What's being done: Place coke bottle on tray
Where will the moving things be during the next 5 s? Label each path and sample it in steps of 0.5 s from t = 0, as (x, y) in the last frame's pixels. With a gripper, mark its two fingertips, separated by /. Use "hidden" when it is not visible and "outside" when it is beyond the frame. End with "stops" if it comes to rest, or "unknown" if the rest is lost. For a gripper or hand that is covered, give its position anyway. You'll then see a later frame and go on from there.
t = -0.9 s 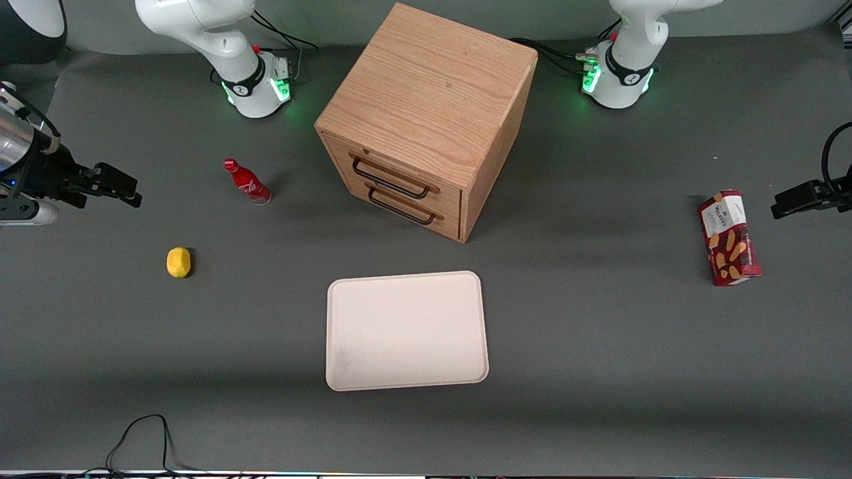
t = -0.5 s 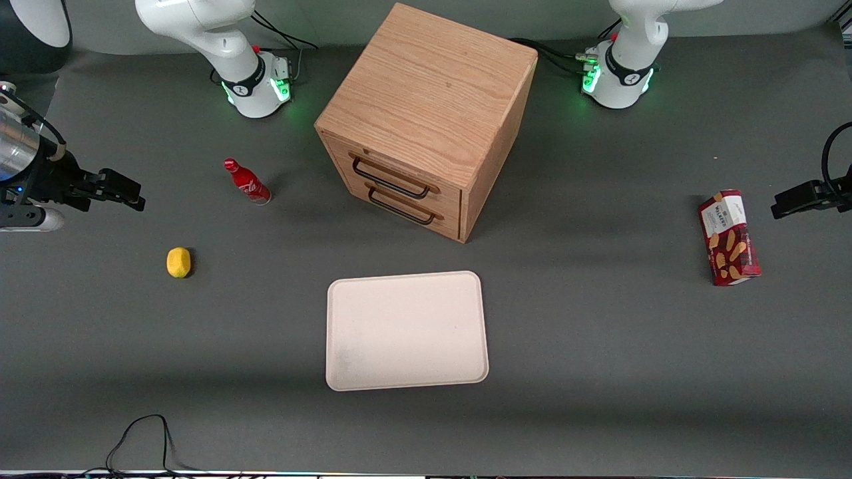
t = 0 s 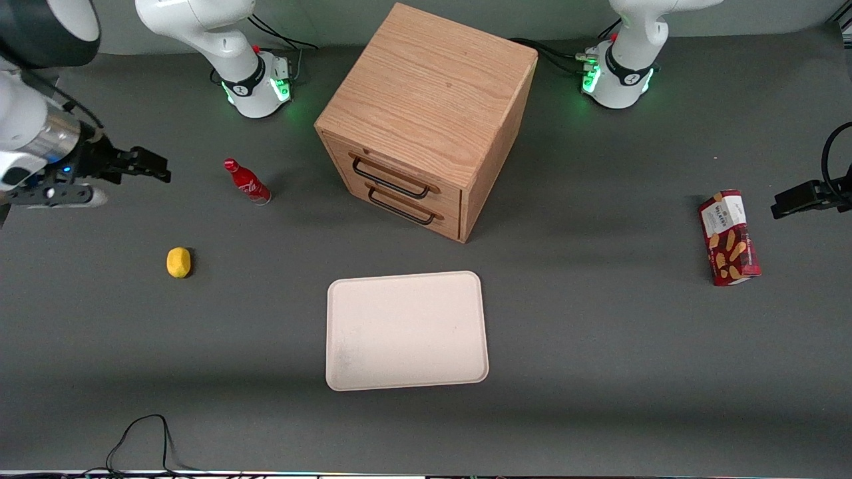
red coke bottle: (249, 184) (249, 184) (249, 184) (249, 184) (249, 184) (249, 184) (245, 186) (217, 195) (227, 226) (260, 271) (294, 314)
gripper: (125, 178)/(169, 177) (183, 163)/(221, 159) (206, 167)/(241, 163) (214, 170)/(249, 166) (221, 173)/(250, 169) (232, 173)/(245, 171) (227, 173)/(240, 172) (196, 180)/(211, 179) (162, 189)/(181, 187) (185, 234)/(205, 230) (270, 304)/(288, 299)

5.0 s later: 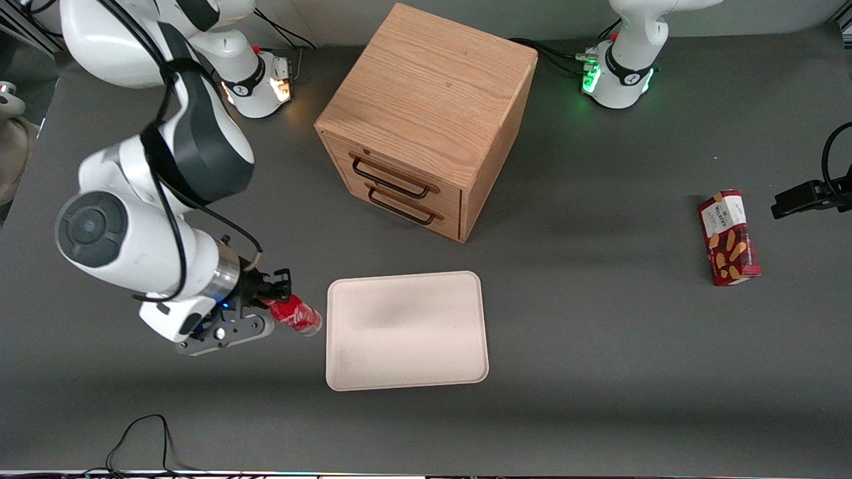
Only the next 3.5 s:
red coke bottle: (294, 314) (326, 342) (337, 357) (340, 360) stops
gripper: (270, 304)/(288, 299) (304, 334)/(321, 329) (315, 346)/(331, 341) (321, 349)/(336, 344) (318, 357)/(345, 349) (309, 359)/(349, 347) (238, 316)/(282, 308) (133, 217)/(176, 219)

